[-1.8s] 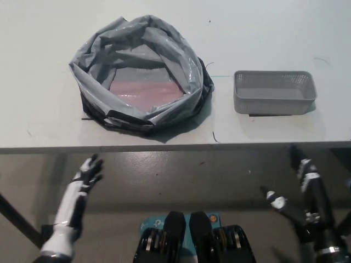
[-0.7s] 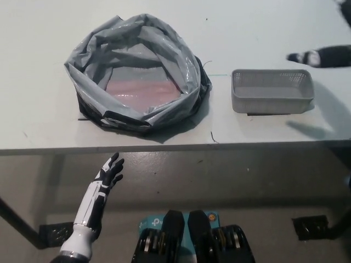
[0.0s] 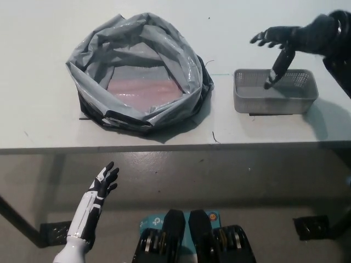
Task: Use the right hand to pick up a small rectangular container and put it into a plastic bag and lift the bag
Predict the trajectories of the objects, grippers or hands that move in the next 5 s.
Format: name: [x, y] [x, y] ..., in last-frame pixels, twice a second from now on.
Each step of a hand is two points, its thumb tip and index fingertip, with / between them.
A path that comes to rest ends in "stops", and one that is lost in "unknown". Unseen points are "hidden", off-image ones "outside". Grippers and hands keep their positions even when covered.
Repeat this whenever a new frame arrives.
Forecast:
small gray rectangular container: [274, 91] [274, 91] [274, 91] [276, 97] [275, 100] [267, 91] [253, 43] hidden [105, 2] [112, 25] [124, 59]
right hand: [266, 88]/[250, 42] [274, 94]/[259, 51] [275, 99]/[259, 59] [275, 116]/[261, 74] [274, 124]/[263, 81] [257, 110]/[261, 71] [243, 62]/[253, 19] outside [81, 9]/[101, 0] [94, 40]/[110, 7] [109, 78]/[125, 30]

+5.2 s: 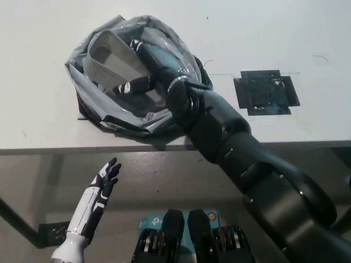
small gray rectangular container: [129, 71] [131, 87] [132, 90] stops
left hand: [109, 181]/[116, 158] [108, 178]/[116, 154] [109, 178]/[116, 153] [110, 178]/[117, 154] [112, 178]/[118, 154] [118, 180]/[120, 155] [122, 181]/[121, 155] [126, 182]/[122, 155] [128, 182]/[123, 155] [128, 182]/[123, 155] [130, 180]/[124, 153]
right hand: [114, 90]/[131, 43] [117, 90]/[128, 42] [109, 45]/[122, 0] [140, 8]/[167, 0] [179, 41]/[196, 0] [174, 62]/[192, 18] [165, 17]/[195, 0] [163, 11]/[195, 0] [153, 51]/[177, 2] [159, 72]/[180, 24] [176, 75]/[189, 42]

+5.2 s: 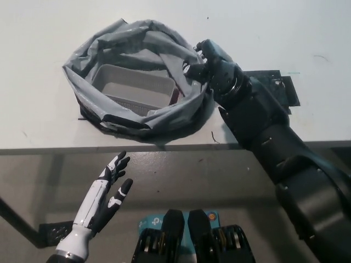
small gray rectangular container: [133, 90] [142, 84] [151, 83] [161, 71] hidden hidden hidden hidden [90, 58] [128, 96] [137, 104]
gray and black plastic bag: [138, 79] [142, 68] [153, 64] [162, 53] [164, 22] [132, 4] [80, 7] [78, 4] [92, 35] [123, 73] [127, 79]
left hand: [131, 179]/[125, 152] [132, 177]/[126, 149] [134, 177]/[127, 150] [136, 179]/[128, 152] [138, 180]/[128, 153] [141, 179]/[129, 150] [144, 175]/[132, 143] [144, 173]/[134, 139] [143, 174]/[135, 140] [143, 174]/[136, 141] [143, 176]/[137, 146]
right hand: [185, 71]/[195, 49] [184, 43]/[195, 25] [197, 32]/[206, 17] [215, 8]/[221, 3] outside outside outside outside outside [146, 57]/[172, 45] [161, 24]/[187, 15]

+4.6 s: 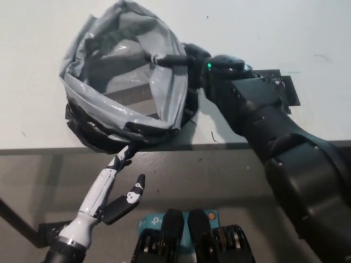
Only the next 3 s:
left hand: [143, 174]/[136, 141] [143, 177]/[137, 147] [143, 181]/[136, 151] [136, 182]/[135, 152] [129, 179]/[132, 152] [120, 174]/[124, 149] [110, 173]/[113, 150]
right hand: [146, 57]/[172, 45] [165, 16]/[191, 7] outside outside [201, 153]/[220, 86] [226, 195]/[252, 132] [235, 203]/[264, 147]

